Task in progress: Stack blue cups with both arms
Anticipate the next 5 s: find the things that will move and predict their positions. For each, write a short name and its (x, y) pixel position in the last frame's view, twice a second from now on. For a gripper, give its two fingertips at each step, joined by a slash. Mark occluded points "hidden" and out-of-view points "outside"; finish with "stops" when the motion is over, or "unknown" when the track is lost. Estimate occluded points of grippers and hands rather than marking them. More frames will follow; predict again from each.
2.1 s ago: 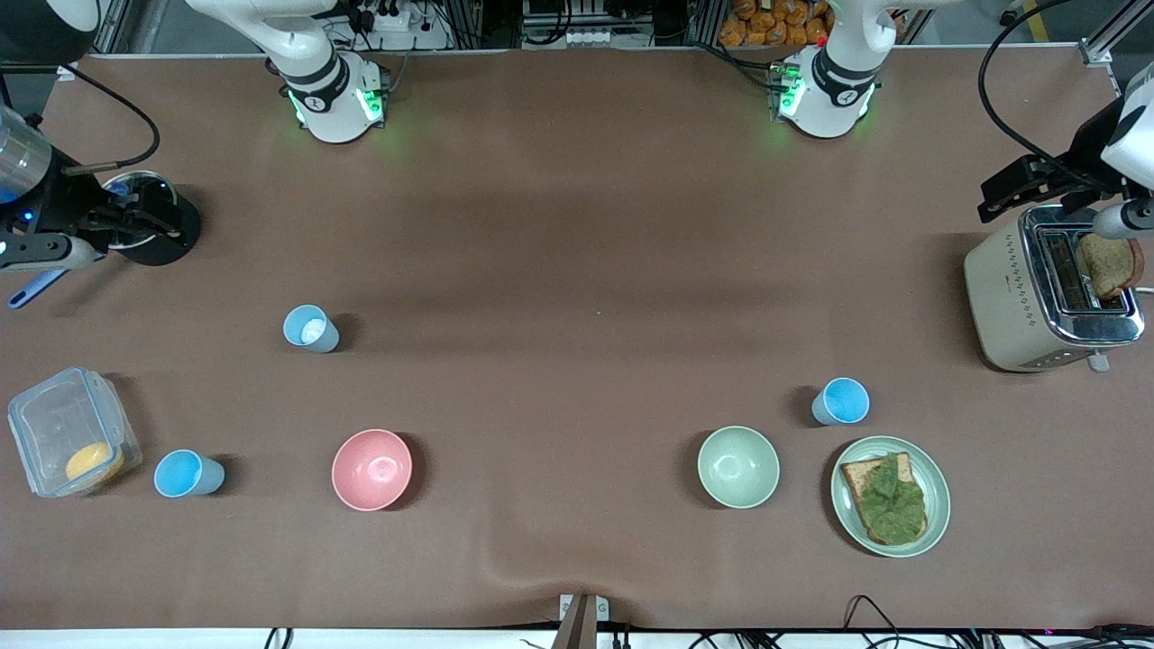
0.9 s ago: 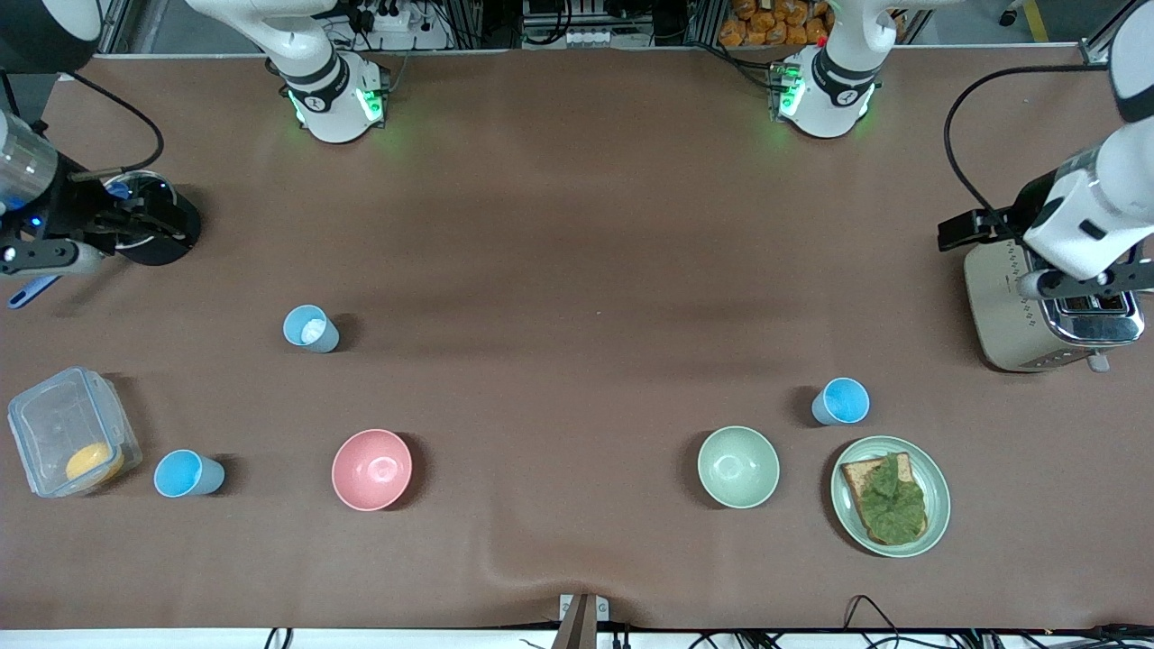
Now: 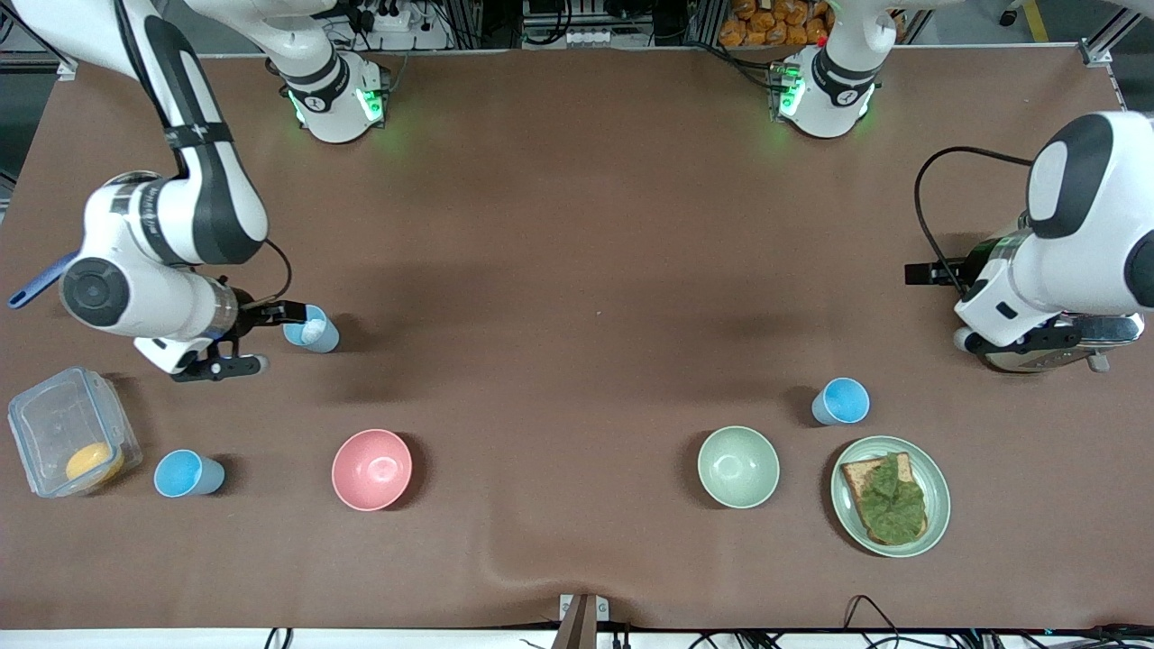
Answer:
pale blue cup with white interior: (310, 328) (312, 330) (316, 333) (339, 320) (362, 308) (384, 296) hidden hidden hidden hidden (584, 299)
bright blue cup: (840, 402) (840, 402) (840, 402) (840, 402) (840, 402) (840, 402) (840, 402) (840, 402) (838, 402) (826, 404) (815, 405)
robot's left gripper: (914, 275)/(978, 269) (903, 293)/(965, 288) (891, 322)/(950, 319) (872, 345)/(928, 344) (863, 370)/(919, 366) (861, 388)/(916, 379) (847, 403)/(898, 390) (841, 401)/(885, 389) (857, 398)/(864, 396) stops
robot's right gripper: (249, 323)/(300, 317) (292, 312)/(339, 307) (310, 317)/(349, 314) (331, 317)/(334, 317) (325, 310)/(327, 310) (412, 292)/(414, 292) (540, 286)/(542, 286) (594, 293)/(597, 293) (589, 299)/(596, 299) (581, 300)/(621, 300) (529, 302)/(582, 305)

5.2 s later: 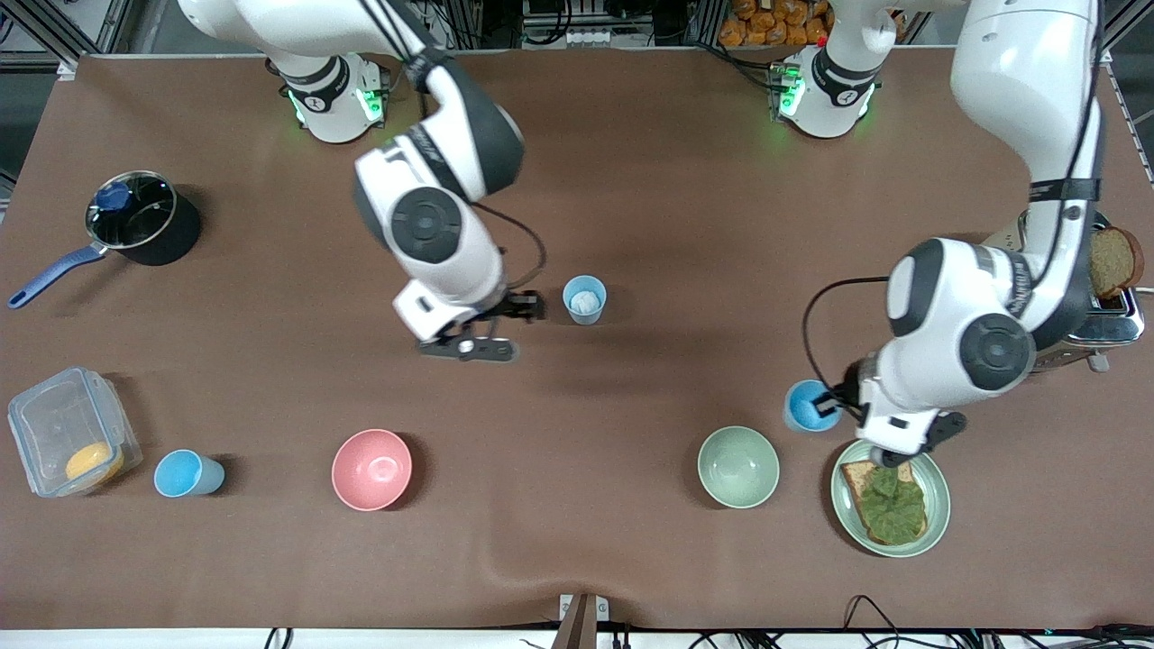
bright blue cup: (811, 406) (717, 372) (619, 326) (575, 304) (578, 299) stops
robot's left gripper: (826, 398)/(828, 397) (734, 369)/(737, 368) (634, 318)/(636, 316) (590, 297)/(592, 296) (599, 288)/(601, 287) (599, 273)/(601, 272) (596, 277)/(598, 275) (583, 284)/(607, 271) (631, 340)/(678, 312) (756, 364)/(813, 341) (874, 316)/(943, 308)
robot's right gripper: (470, 312)/(526, 316) (267, 315)/(330, 302) (145, 277)/(209, 263) (137, 277)/(203, 263) (103, 272)/(174, 259) (96, 266)/(168, 255) stops

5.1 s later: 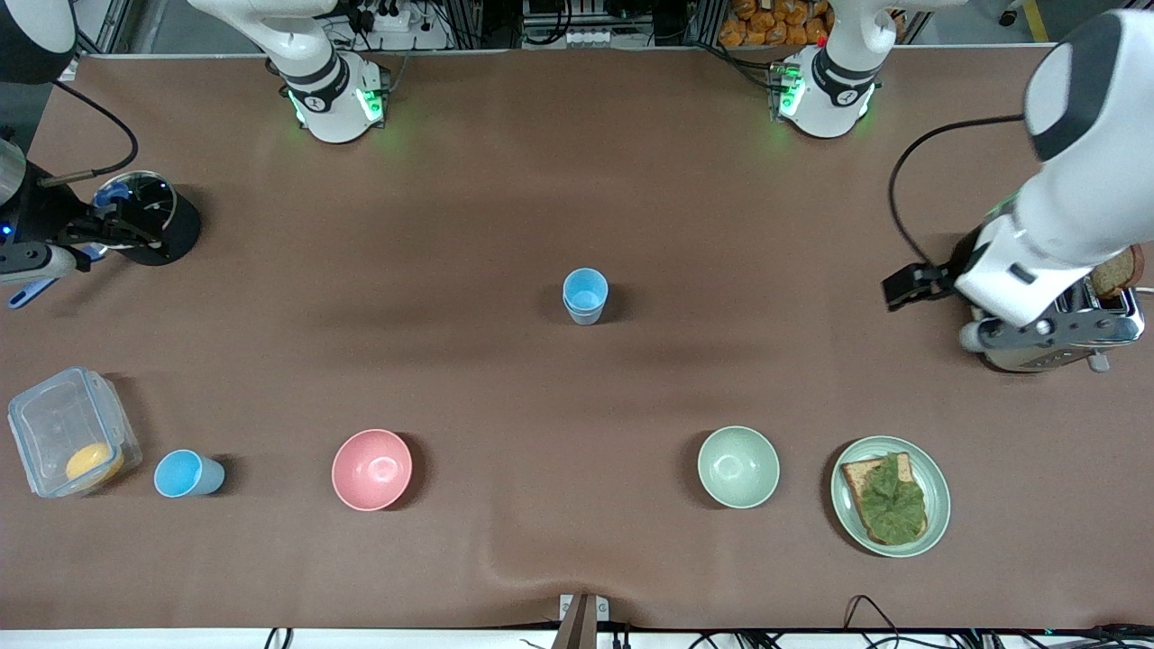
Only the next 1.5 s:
robot's left gripper: (895, 304)/(966, 298) (956, 261)/(1031, 256) (967, 228)/(1046, 225) (968, 217)/(1049, 214)

